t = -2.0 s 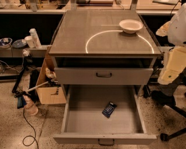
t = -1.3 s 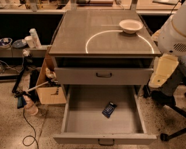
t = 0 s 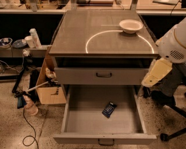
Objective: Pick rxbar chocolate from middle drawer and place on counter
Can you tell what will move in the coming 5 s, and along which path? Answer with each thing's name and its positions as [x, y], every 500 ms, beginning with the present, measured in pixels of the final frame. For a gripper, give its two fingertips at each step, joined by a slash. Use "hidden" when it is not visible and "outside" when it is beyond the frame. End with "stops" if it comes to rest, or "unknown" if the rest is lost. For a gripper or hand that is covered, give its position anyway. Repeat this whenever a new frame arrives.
robot gripper with yellow fingers: [143, 85]/[155, 44] [140, 87]/[153, 47] [137, 88]/[152, 50] [132, 90]/[146, 55] [122, 95]/[134, 62] [122, 96]/[133, 62] [120, 99]/[128, 63] [122, 100]/[121, 63] [123, 102]/[115, 63] [123, 102]/[115, 64] [123, 104]/[115, 65]

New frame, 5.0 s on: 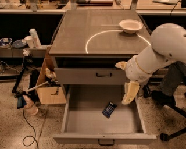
robot gripper with yellow fingers: [123, 104]/[115, 65] [123, 109]/[114, 73] [123, 110]/[114, 76] [122, 110]/[115, 76] [121, 110]/[115, 77] [121, 110]/[115, 76] [120, 111]/[115, 79] [120, 112]/[115, 82] [119, 114]/[115, 85] [117, 113]/[117, 87] [116, 112]/[119, 89]

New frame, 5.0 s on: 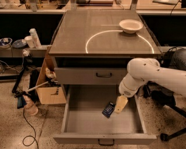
robot gripper with yellow fingers: [116, 112]/[119, 89] [114, 111]/[118, 89] [109, 109]/[114, 87] [108, 110]/[113, 89] [108, 114]/[111, 93] [107, 116]/[110, 94] [105, 119]/[108, 98] [106, 119]/[109, 97] [108, 118]/[110, 94] [109, 118]/[111, 95] [110, 120]/[112, 96]

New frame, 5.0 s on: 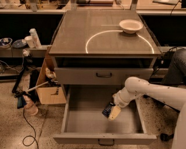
robot gripper with yellow fingers: [110, 120]/[112, 96] [109, 119]/[112, 97] [109, 120]/[111, 97] [108, 118]/[109, 98] [107, 118]/[109, 98] [107, 118]/[109, 99] [107, 118]/[110, 100] [106, 117]/[109, 101] [106, 116]/[109, 102] [106, 115]/[109, 103] [107, 113]/[108, 104]

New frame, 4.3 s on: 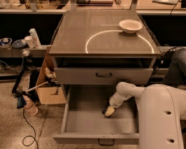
dark rxbar snack bar: [109, 110] [110, 109] [110, 108] [111, 107] [112, 108] [112, 108] [112, 107] [112, 107] [113, 107] [114, 107] [114, 104]
robot gripper with yellow fingers: [106, 116]/[109, 102] [107, 114]/[108, 104] [107, 111]/[108, 105] [107, 110]/[108, 105] [107, 110]/[107, 105] [107, 108]/[106, 105] [107, 107]/[106, 104] [108, 106]/[107, 104] [110, 106]/[109, 104] [113, 106]/[111, 104] [114, 103]/[112, 100]

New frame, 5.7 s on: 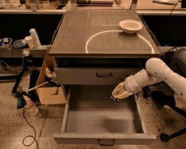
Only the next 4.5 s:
dark rxbar snack bar: [114, 98] [112, 94] [110, 89] [108, 85] [106, 83] [105, 79] [104, 75] [104, 64] [103, 54] [103, 51]
robot gripper with yellow fingers: [114, 97]/[112, 95] [112, 93]/[110, 90] [110, 88]/[107, 86] [108, 84]/[105, 82] [106, 81]/[104, 79] [105, 77]/[102, 74] [103, 72]/[101, 70] [104, 62]/[101, 59] [104, 52]/[101, 48] [104, 49]/[101, 44]

